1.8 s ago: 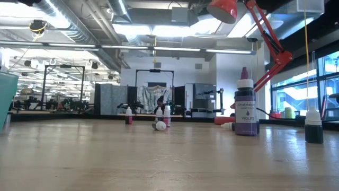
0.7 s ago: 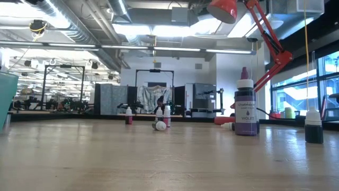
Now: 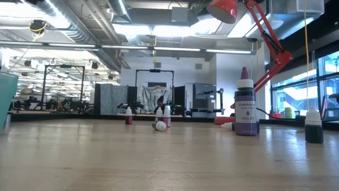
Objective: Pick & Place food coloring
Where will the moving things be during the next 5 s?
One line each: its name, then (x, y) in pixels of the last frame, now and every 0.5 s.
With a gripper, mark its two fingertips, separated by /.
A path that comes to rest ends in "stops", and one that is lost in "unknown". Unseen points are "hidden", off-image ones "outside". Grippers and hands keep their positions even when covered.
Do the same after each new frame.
large pink food coloring bottle: hidden hidden hidden hidden hidden hidden hidden (249, 75) (278, 84) (298, 95) (309, 101)
robot's left gripper: outside outside outside outside outside (130, 26)/(128, 18) (122, 41)/(120, 36) (122, 41)/(118, 35) (120, 45)/(116, 40) stops
robot's right gripper: outside outside outside outside outside outside (211, 25)/(199, 26) (269, 55)/(255, 59) (313, 68)/(296, 74) (328, 78)/(308, 83) (322, 79)/(302, 84)

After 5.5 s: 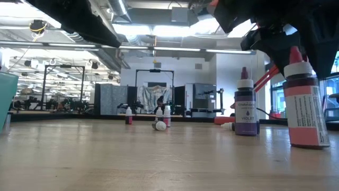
large pink food coloring bottle: (305, 100) (305, 99) (304, 99) (307, 99) (308, 99) (308, 99) (308, 99) (306, 99) (304, 98) (302, 98) (233, 83)
robot's right gripper: (325, 78)/(296, 86) (327, 78)/(294, 86) (333, 78)/(299, 86) (310, 48)/(282, 61) outside/(318, 28) outside outside (336, 116)/(324, 108) (299, 140)/(299, 132) (293, 131)/(293, 128) (256, 126)/(258, 121)

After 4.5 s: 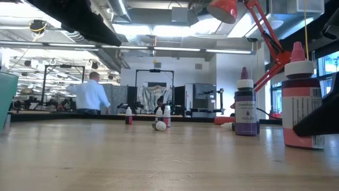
large pink food coloring bottle: (302, 98) (233, 83) (164, 68) (119, 69) (116, 79) (118, 85) (118, 92) (118, 96) stops
robot's left gripper: (121, 44)/(116, 39) (122, 41)/(118, 35) (124, 39)/(119, 32) (123, 39)/(119, 32) (123, 39)/(119, 32) (123, 39)/(119, 32) (123, 39)/(119, 32) (121, 41)/(113, 29) (125, 12)/outside (135, 44)/(121, 29) (129, 78)/(117, 72)
robot's right gripper: (293, 131)/(293, 128) (256, 126)/(258, 121) (136, 84)/(142, 84) (105, 94)/(112, 95) (105, 105)/(112, 105) (105, 109)/(113, 108) (107, 117)/(117, 114) (155, 111)/(157, 112) (179, 112)/(174, 111) stops

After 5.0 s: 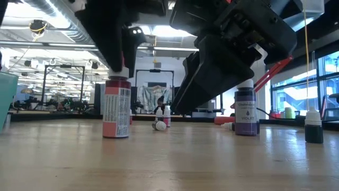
large pink food coloring bottle: (118, 96) (118, 96) (118, 96) (118, 96) (113, 95) (88, 41) hidden hidden hidden hidden hidden
robot's left gripper: (129, 78)/(117, 72) (126, 84)/(111, 79) (125, 84)/(113, 78) (124, 84)/(115, 79) (120, 80)/(113, 78) (94, 33)/(90, 24) outside outside outside outside outside
robot's right gripper: (179, 111)/(173, 111) (179, 111)/(173, 111) (179, 112)/(172, 111) (178, 112)/(172, 111) (178, 112)/(172, 111) (179, 112)/(173, 111) (180, 112)/(173, 111) (171, 105)/(165, 105) (163, 97)/(158, 98) stops

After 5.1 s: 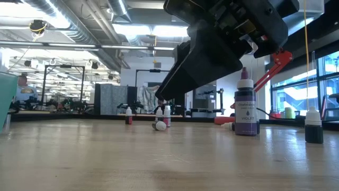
robot's left gripper: outside outside outside (48, 2)/outside outside (104, 7)/outside outside outside outside outside (98, 5)/outside
robot's right gripper: (163, 97)/(157, 97) (163, 97)/(157, 97) (163, 97)/(157, 97) (156, 89)/(152, 91) (152, 88)/(148, 89) (158, 60)/(153, 66) (290, 44)/(265, 62) outside/(297, 5) outside outside outside

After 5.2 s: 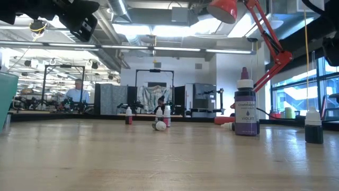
small dark blue dropper bottle: hidden hidden hidden (274, 30) (177, 18) (131, 50) (125, 78) (118, 106) (117, 114) (117, 117) (117, 120)
robot's left gripper: (98, 5)/outside (98, 5)/outside (98, 5)/outside (98, 5)/outside (97, 7)/outside (95, 14)/outside (95, 14)/outside (95, 14)/outside (94, 17)/outside stops
robot's right gripper: outside outside outside (282, 7)/(282, 11) outside (135, 65)/(137, 69) (117, 104)/(120, 105) (117, 104)/(120, 105) (117, 105)/(121, 106) (134, 70)/(137, 75) (198, 18)/(191, 29)

